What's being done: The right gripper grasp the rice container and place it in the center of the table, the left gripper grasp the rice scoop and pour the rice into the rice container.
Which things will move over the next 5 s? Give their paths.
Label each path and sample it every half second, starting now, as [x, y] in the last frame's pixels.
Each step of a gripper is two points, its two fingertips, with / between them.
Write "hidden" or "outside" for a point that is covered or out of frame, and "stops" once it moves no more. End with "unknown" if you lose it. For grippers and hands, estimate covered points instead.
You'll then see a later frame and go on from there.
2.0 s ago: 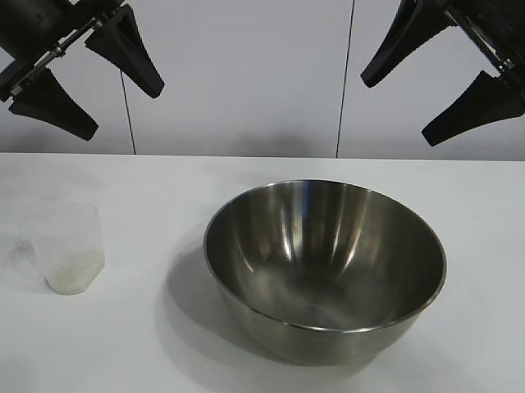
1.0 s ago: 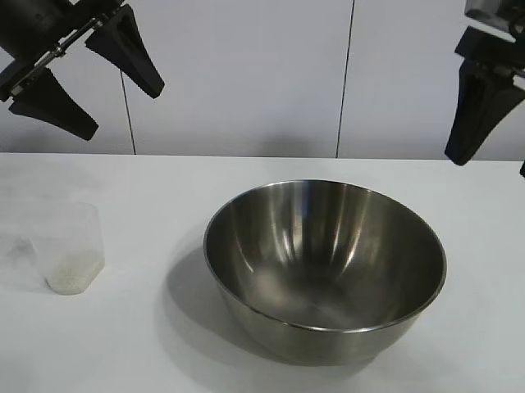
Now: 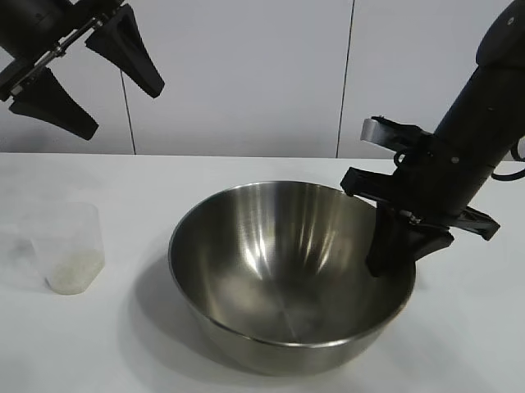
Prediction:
stainless steel bowl: [291, 276] [301, 202] [228, 260] [219, 264] stops
right gripper: [375, 271]/[394, 267] [384, 206]/[403, 202] [325, 260]/[338, 255] [290, 239]/[335, 249] [352, 156]/[422, 159] outside outside outside outside outside outside

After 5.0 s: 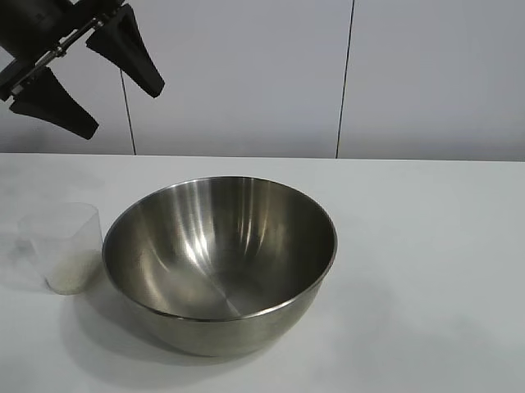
left gripper: [158, 92]/[93, 134] [90, 47]/[20, 58] outside outside [16, 217]/[0, 266] outside outside [0, 254]/[4, 293] [4, 258]/[11, 262] [19, 264]/[23, 269] [26, 267]/[30, 272]

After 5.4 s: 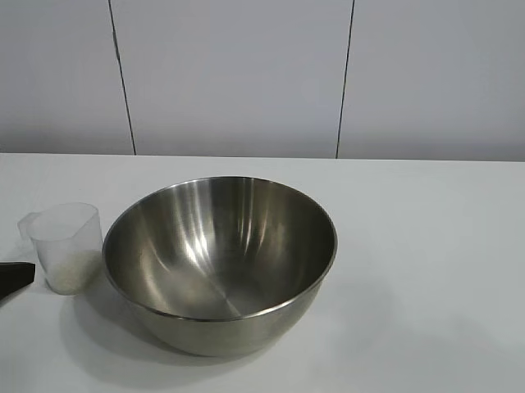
clear plastic rice scoop: [66, 247] [66, 247] [69, 247] [67, 247] [57, 233] [49, 205] [37, 142] [109, 137] [127, 120] [128, 115] [166, 152]
white rice: [75, 273] [75, 273] [78, 273] [75, 273] [67, 258] [62, 230] [47, 167] [110, 168] [117, 141] [122, 136] [170, 173]
left gripper: [30, 269]/[34, 273] [31, 256]/[35, 261] [42, 243]/[43, 249] [44, 233]/[44, 240] [34, 217]/[34, 223] [25, 191]/[25, 197] [8, 123]/[8, 130] [84, 101]/[83, 108] [115, 78]/[114, 84] [129, 71]/[127, 77] [181, 120]/[179, 126]

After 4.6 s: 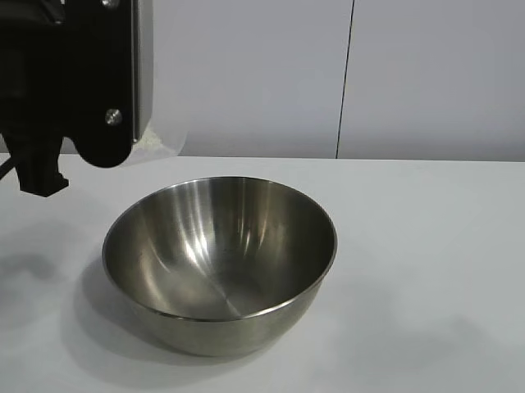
clear plastic rice scoop: [127, 116] [179, 164] [180, 161] [171, 149] [162, 138] [76, 60] [59, 110] [23, 182] [34, 227] [41, 249] [44, 249]
white rice: [125, 138] [187, 191] [215, 266] [219, 276] [222, 286] stops
left gripper: [131, 72]/[130, 78] [199, 137]/[197, 142] [197, 133]/[195, 139] [178, 113]/[176, 119] [158, 93]/[157, 98] [45, 31]/[43, 37] [22, 81]/[21, 87] [0, 162]/[0, 168] [1, 210]/[1, 217] [8, 231]/[8, 237] outside

